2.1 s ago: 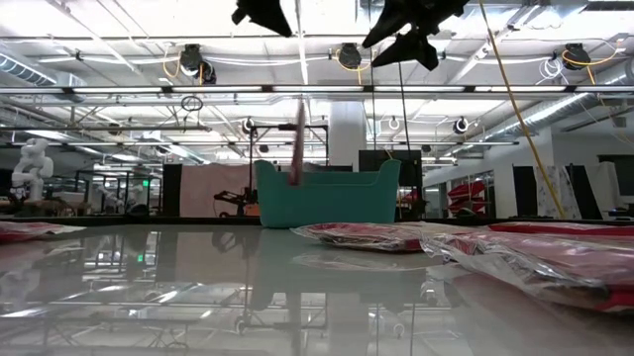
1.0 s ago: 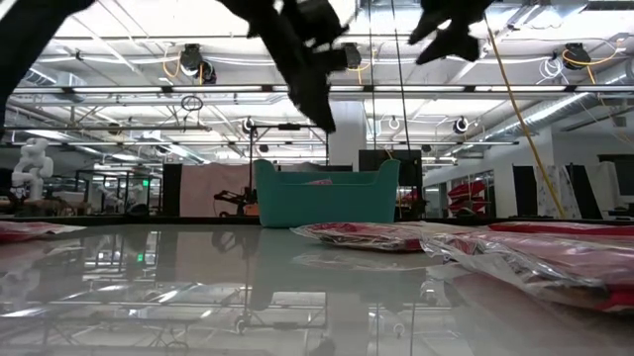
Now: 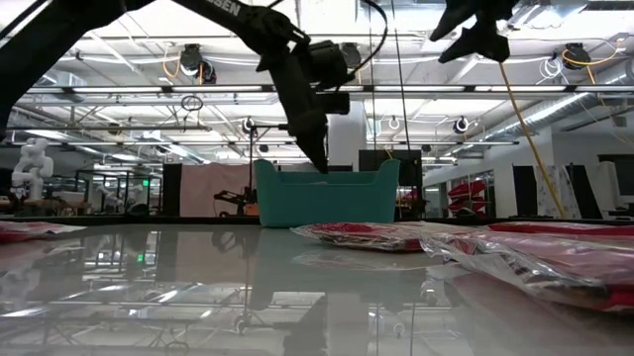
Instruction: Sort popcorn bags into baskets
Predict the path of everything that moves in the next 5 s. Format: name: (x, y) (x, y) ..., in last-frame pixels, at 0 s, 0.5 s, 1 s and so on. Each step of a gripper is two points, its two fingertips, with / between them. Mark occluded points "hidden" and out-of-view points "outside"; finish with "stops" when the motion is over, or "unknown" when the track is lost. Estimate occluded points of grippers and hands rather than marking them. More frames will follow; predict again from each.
red popcorn bag: (317, 196) hidden hidden hidden hidden hidden hidden hidden hidden (306, 171) (301, 138)
robot's left gripper: (325, 172)/(325, 172) (318, 183)/(316, 185) (317, 195)/(317, 195) (321, 134)/(321, 134) (275, 91)/(277, 90) (242, 93)/(243, 92) (225, 102)/(227, 101) (235, 96)/(236, 95) (235, 97)/(236, 95) (235, 97)/(236, 95) (252, 77)/(254, 76)
robot's right gripper: (432, 42)/(440, 61) (428, 40)/(436, 60) (424, 34)/(431, 56) (421, 43)/(431, 62) (342, 30)/(352, 51) (309, 113)/(324, 132) (305, 154)/(326, 175) (310, 172)/(331, 190) (297, 182)/(318, 200) (300, 185)/(302, 187) (307, 123)/(307, 123)

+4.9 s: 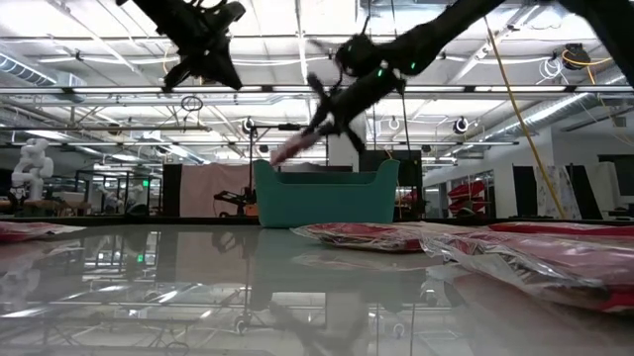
red popcorn bag: (296, 146) (318, 105) (340, 63) (346, 48) (343, 51) (323, 103) (316, 155) hidden hidden hidden hidden
robot's left gripper: (240, 91)/(242, 89) (267, 41)/(274, 23) (314, 70)/(320, 37) (330, 62)/(333, 44) (326, 48)/(326, 47) (298, 83)/(298, 82) (294, 139)/(294, 138) (287, 161)/(295, 151) (267, 119)/(274, 107) (246, 93)/(253, 80) (241, 66)/(250, 49)
robot's right gripper: (301, 142)/(301, 142) (350, 64)/(350, 65) (367, 44)/(367, 45) (366, 53)/(366, 53) (362, 52)/(363, 57) (386, 59)/(397, 81) (395, 39)/(405, 64) (395, 37)/(405, 63) (417, 39)/(431, 69) (434, 121)/(462, 145) (413, 174)/(426, 193)

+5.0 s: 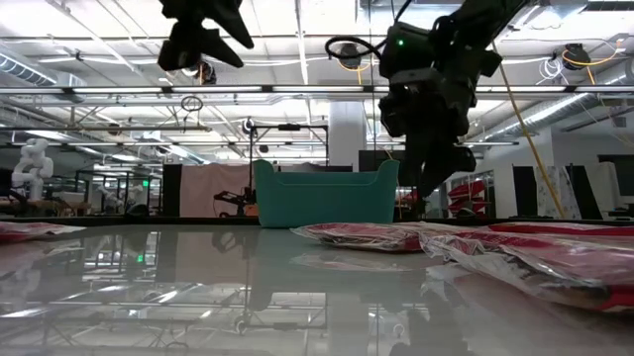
red popcorn bag: (376, 236) (376, 236) (376, 236) (374, 235) (384, 191) (384, 129) (364, 93) (321, 104) (314, 134) (315, 152) (319, 164)
robot's left gripper: (241, 66)/(250, 49) (237, 55)/(248, 36) (246, 54)/(258, 35) (250, 56)/(262, 39) (242, 65)/(254, 49) (243, 78)/(255, 65) (249, 75)/(260, 62) (247, 71)/(258, 57) stops
robot's right gripper: (413, 174)/(426, 193) (437, 195)/(440, 224) (441, 223)/(437, 238) (431, 227)/(431, 228) (405, 146)/(405, 146) (376, 67)/(376, 67) (357, 42)/(357, 42) (329, 65)/(329, 65) (315, 103)/(315, 103) (323, 122)/(323, 122) (338, 139)/(338, 139)

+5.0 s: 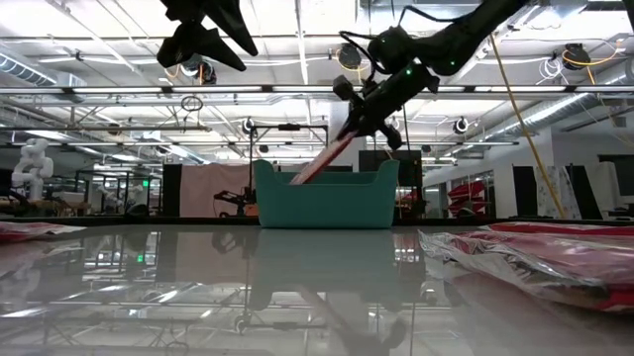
red popcorn bag: (18, 231) (18, 231) (18, 231) (18, 231) (22, 232) (30, 232) (38, 232) (53, 225) (69, 215) (137, 187) (274, 111)
robot's left gripper: (245, 70)/(255, 56) (238, 74)/(248, 60) (57, 143)/(68, 134) (20, 176)/(21, 164) (40, 226)/(49, 216) (46, 247)/(46, 246) (89, 222)/(93, 220) (96, 240)/(103, 237) (112, 237)/(112, 237) (201, 150)/(201, 150) (267, 57)/(267, 57)
robot's right gripper: (338, 139)/(338, 139) (352, 158)/(357, 161) (337, 120)/(348, 134) (354, 76)/(362, 93) (351, 65)/(358, 86) (350, 61)/(357, 83) (350, 61)/(357, 82) (350, 55)/(357, 78) (352, 56)/(359, 80) (350, 59)/(358, 82) (349, 49)/(357, 70)

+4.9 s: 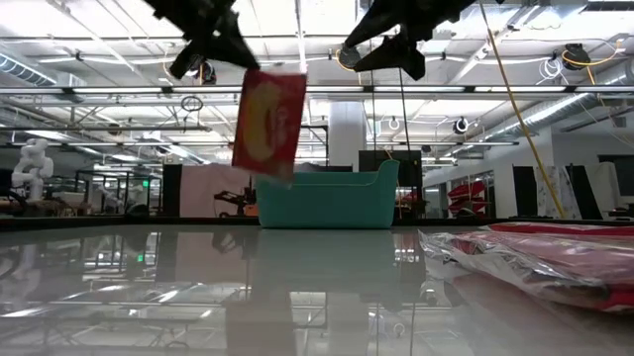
red popcorn bag: (269, 126) (293, 53) (296, 37) (299, 25) (306, 18) (332, 16) (367, 26) (383, 44) (371, 62) (349, 76) (321, 113)
robot's left gripper: (259, 71)/(259, 71) (279, 7)/(279, 7) outside outside outside outside (299, 8)/outside (353, 53)/(356, 17) (358, 34)/(359, 30) (337, 48)/(337, 46) (313, 90)/(314, 88)
robot's right gripper: (350, 47)/(357, 70) (330, 24)/(342, 52) (306, 39)/(320, 64) (312, 59)/(327, 79) (311, 46)/(312, 48) (343, 24)/(344, 25) (406, 17)/(406, 19) (428, 39)/(428, 41) (412, 66)/(412, 75) (449, 86)/(454, 102) (463, 86)/(469, 101)

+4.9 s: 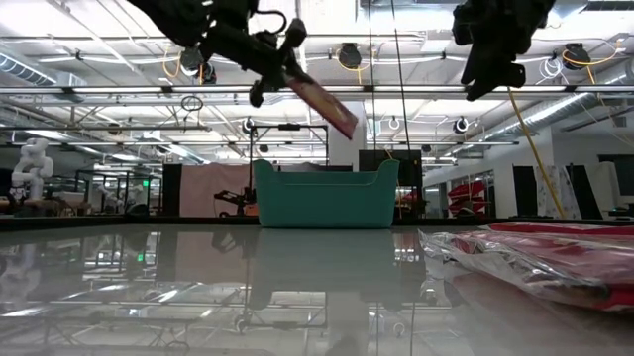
red popcorn bag: (321, 103) (323, 153) (318, 161) (321, 176) (325, 184) stops
red popcorn bag: (567, 230) (567, 230) (567, 230) (567, 230) (567, 230) (567, 231) (567, 233) (567, 234) (562, 230) (480, 190) (394, 120)
robot's left gripper: (313, 81)/(314, 80) (313, 130)/(315, 128) (301, 144)/(308, 139) (283, 142)/(299, 133) (275, 141)/(290, 130) (299, 98)/(308, 80) (242, 121)/(256, 107) (233, 122)/(247, 110) (233, 123)/(247, 111) (217, 132)/(230, 124) (214, 140)/(228, 133)
robot's right gripper: (464, 84)/(469, 99) (449, 88)/(456, 103) (444, 88)/(453, 103) (499, 91)/(514, 110) (549, 121)/(566, 144) (541, 145)/(509, 184) (554, 212)/(498, 241) (549, 245)/(502, 250) (526, 240)/(524, 240) (455, 156)/(455, 156) (382, 72)/(382, 72)

